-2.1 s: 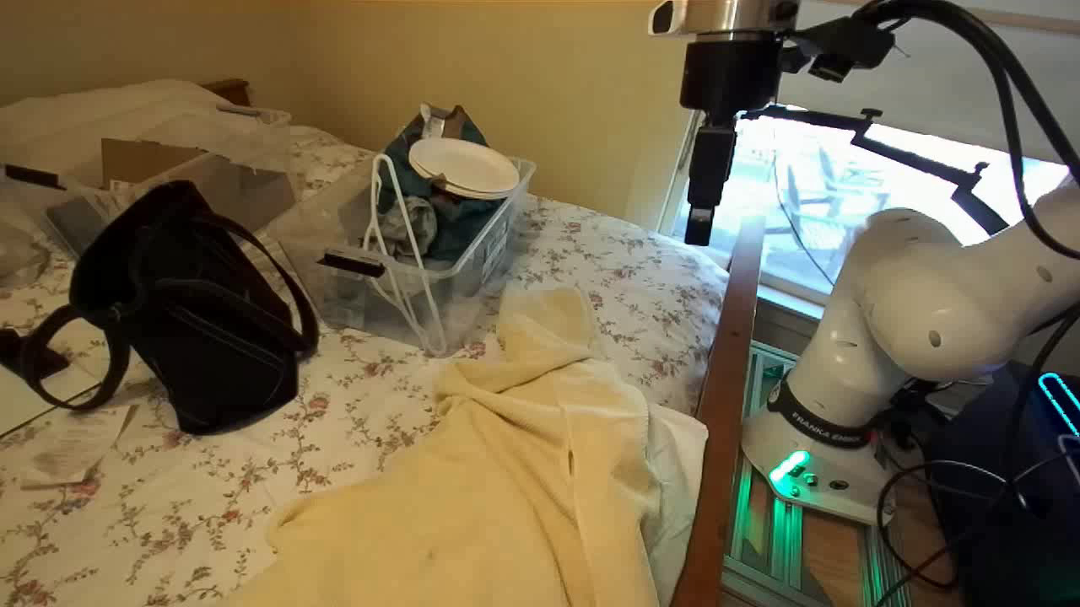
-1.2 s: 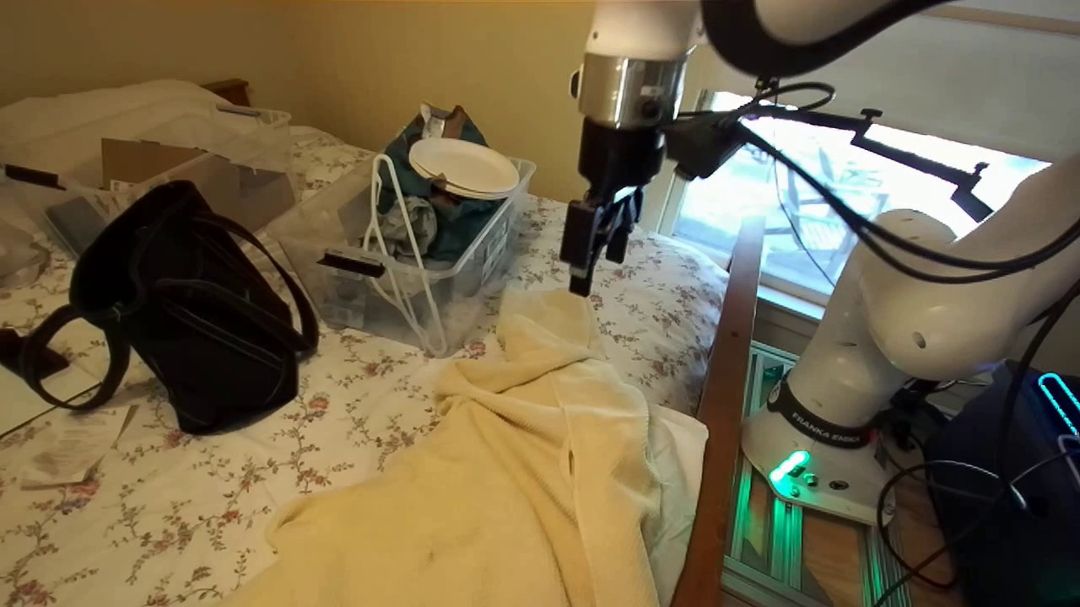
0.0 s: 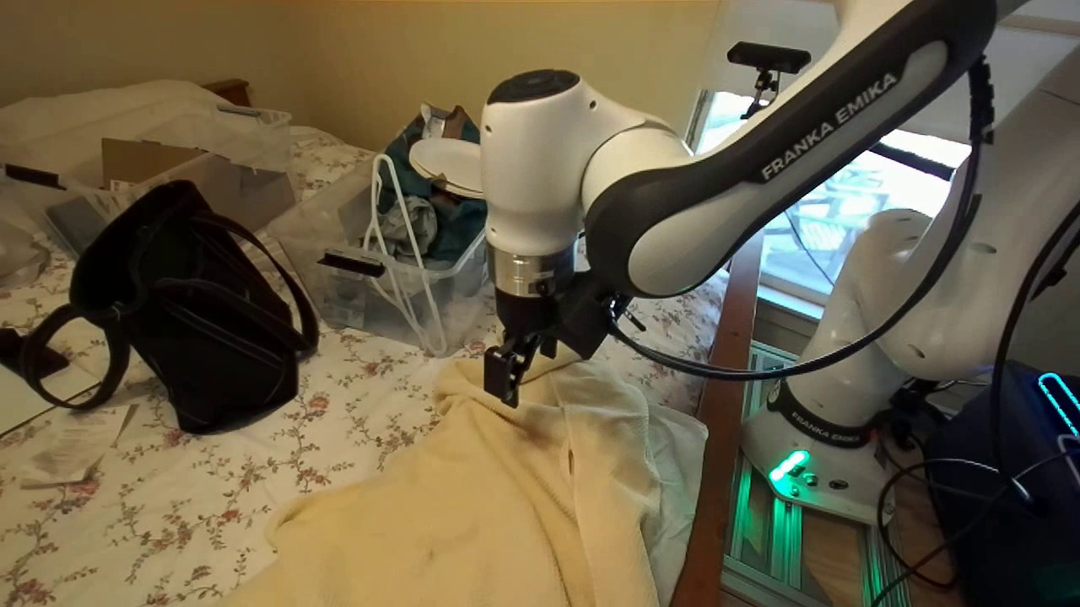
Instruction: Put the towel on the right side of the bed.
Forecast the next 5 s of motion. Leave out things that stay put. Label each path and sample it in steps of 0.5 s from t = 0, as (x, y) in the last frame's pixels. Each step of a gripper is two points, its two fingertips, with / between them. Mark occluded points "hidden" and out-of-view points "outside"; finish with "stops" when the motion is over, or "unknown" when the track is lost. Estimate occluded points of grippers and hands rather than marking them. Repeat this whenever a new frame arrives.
pale yellow towel: (494, 496) (494, 496) (494, 496) (494, 493) (486, 479) (492, 431) (483, 405) (471, 385) (462, 420) (468, 496) (465, 501)
gripper: (546, 355)/(511, 400) (523, 389)/(488, 429) (508, 417)/(491, 435) (500, 416)/(497, 420) (512, 340)/(508, 344) (540, 214)/(536, 218) outside outside (447, 265)/(445, 268) (516, 397)/(515, 401) (509, 437)/(508, 441)

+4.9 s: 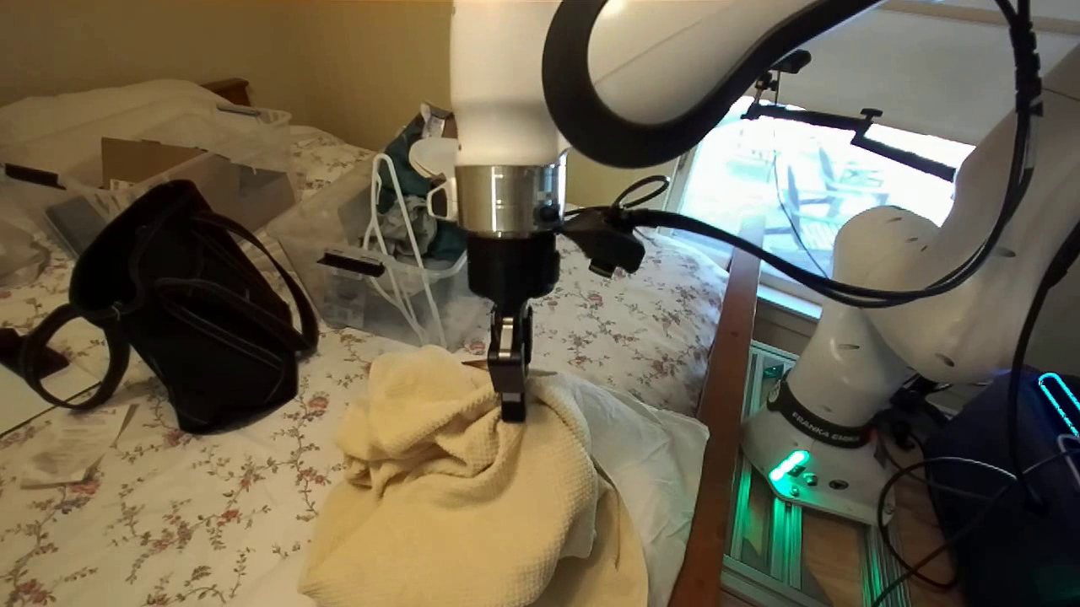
pale yellow towel: (466, 499) (465, 505) (462, 508) (462, 506) (462, 506) (462, 506) (463, 508) (465, 516) (467, 525) (464, 523) (458, 503)
gripper: (515, 412)/(514, 416) (500, 488)/(499, 494) (494, 501)/(493, 521) (505, 412)/(485, 473) (491, 381)/(446, 440) (489, 388)/(444, 445) (457, 387)/(402, 431) (475, 453)/(425, 501) (466, 493)/(433, 528) (448, 508)/(438, 518) (409, 469)/(409, 470)

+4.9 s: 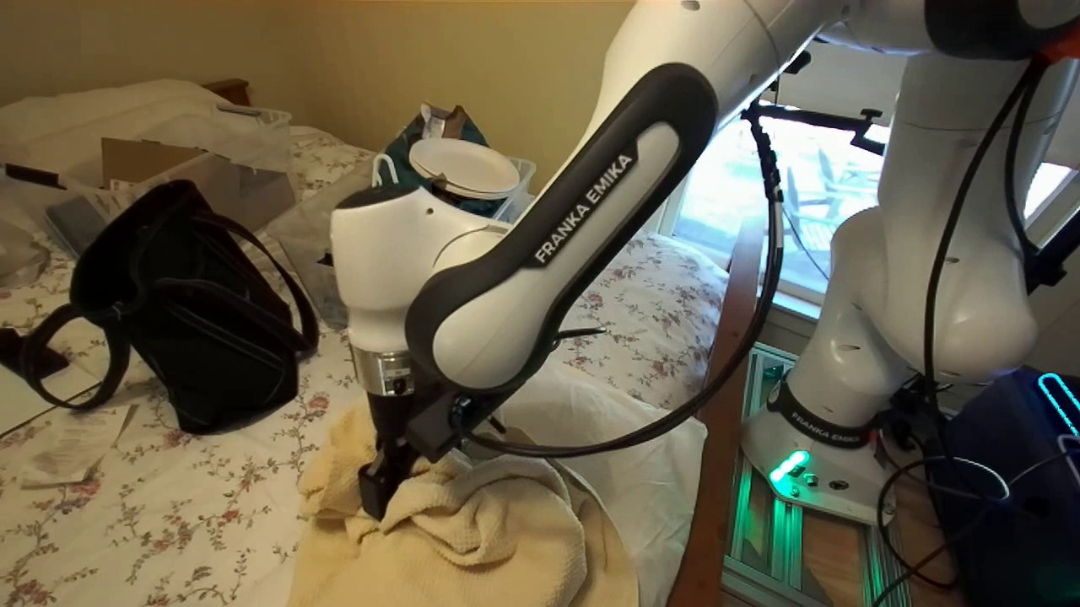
pale yellow towel: (456, 518) (463, 464) (477, 428) (499, 418) (512, 417) (538, 376) (598, 298) (624, 278) (603, 303) (591, 318) (592, 323)
gripper: (422, 496)/(422, 496) (428, 337)/(428, 338) (443, 325)/(442, 325) (517, 254)/(517, 254) (545, 248)/(544, 248) (588, 213)/(588, 213) (671, 157)/(671, 157) (685, 157)/(685, 157) (627, 253)/(627, 253) (587, 298)/(587, 298) (582, 302)/(582, 302)

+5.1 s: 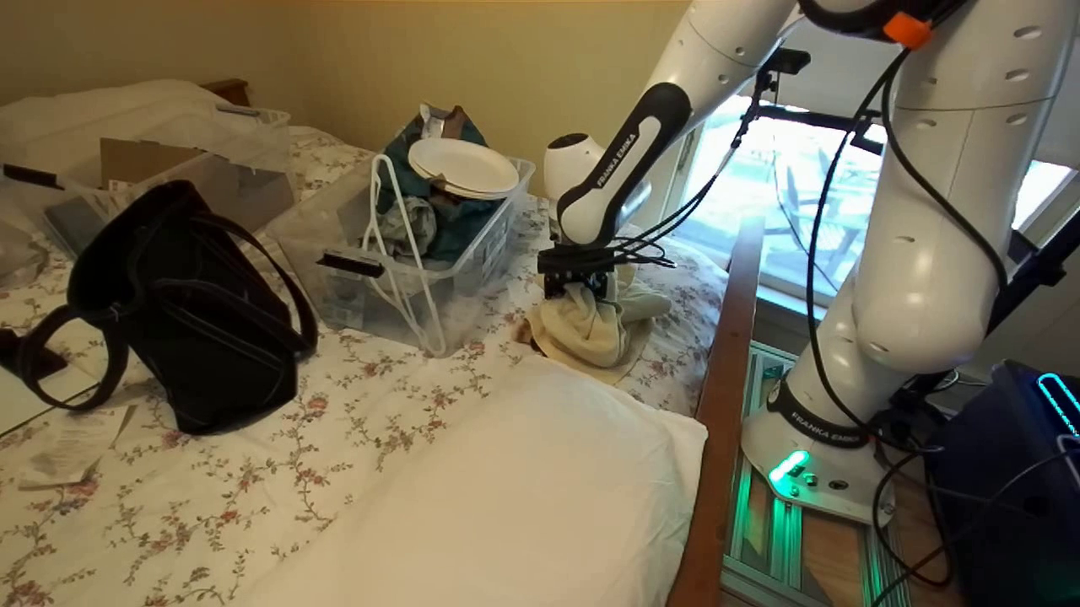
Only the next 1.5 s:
gripper: (578, 308)/(577, 308) (555, 358)/(555, 358) (565, 333)/(546, 335) (594, 281)/(555, 288)

